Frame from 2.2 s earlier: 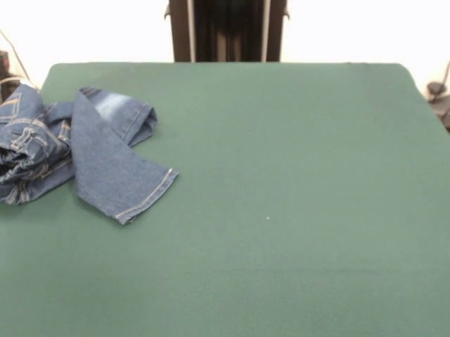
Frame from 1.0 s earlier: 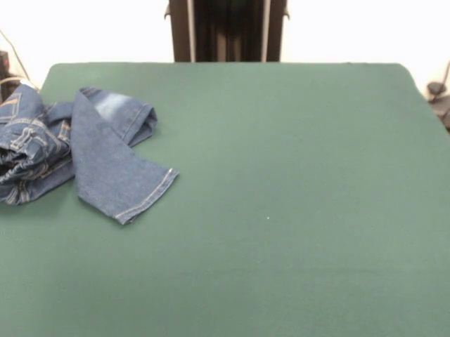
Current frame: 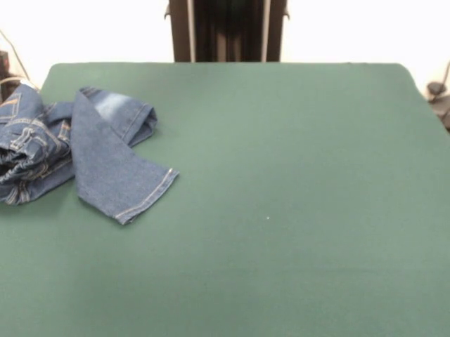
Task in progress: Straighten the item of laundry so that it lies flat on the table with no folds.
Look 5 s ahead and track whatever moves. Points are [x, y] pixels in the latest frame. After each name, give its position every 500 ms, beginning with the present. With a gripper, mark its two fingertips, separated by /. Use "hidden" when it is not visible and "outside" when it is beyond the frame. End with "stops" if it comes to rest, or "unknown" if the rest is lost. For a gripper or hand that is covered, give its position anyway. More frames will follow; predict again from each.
robot gripper: outside [50, 60]/[51, 66] [82, 79]/[83, 85] [87, 111]/[88, 118] [62, 143]/[63, 152] [45, 169]/[46, 179] [31, 179]/[33, 191] [30, 178]/[33, 191] [37, 168]/[41, 189] [46, 142]/[53, 191] [54, 135]/[61, 182]

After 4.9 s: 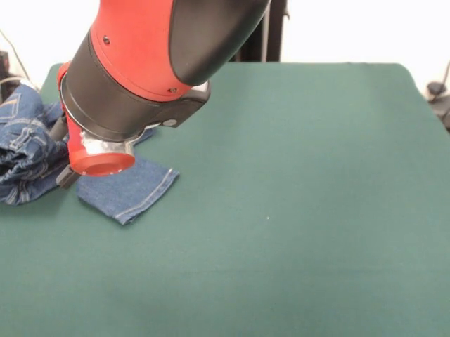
robot gripper: [53, 136]/[60, 184] [55, 131]/[62, 174] [56, 129]/[62, 171] [50, 135]/[55, 177] [38, 148]/[42, 188] [36, 147]/[39, 187] [32, 138]/[35, 177] [20, 137]/[22, 175] [1, 139]/[3, 175] [3, 147]/[4, 179] [8, 161]/[10, 176]

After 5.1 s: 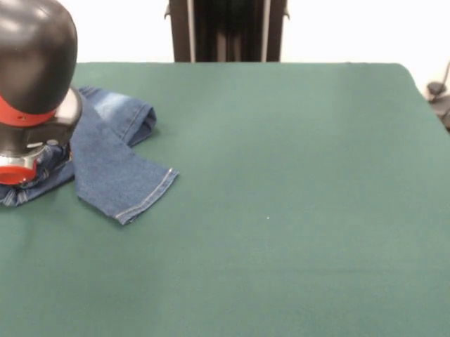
blue jeans: [75, 152] [81, 150] [91, 150] [97, 153] [109, 136] [119, 104] [128, 93] [134, 83] [84, 77] [51, 76] [48, 76]
robot gripper: [10, 164]/[11, 175] [22, 144]/[23, 154] [48, 115]/[50, 124] [86, 84]/[91, 97] [122, 46]/[129, 62] outside outside outside outside outside outside

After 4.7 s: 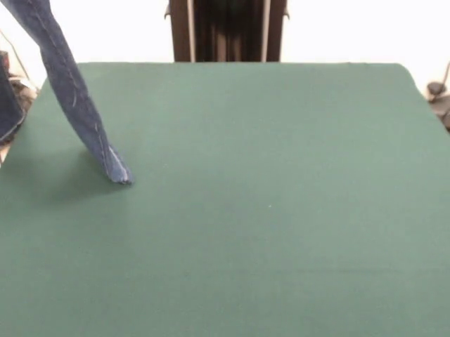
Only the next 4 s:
blue jeans: [49, 76] [48, 76] [36, 107] [30, 122] [30, 125] [29, 133] [27, 143] [24, 148] [24, 149]

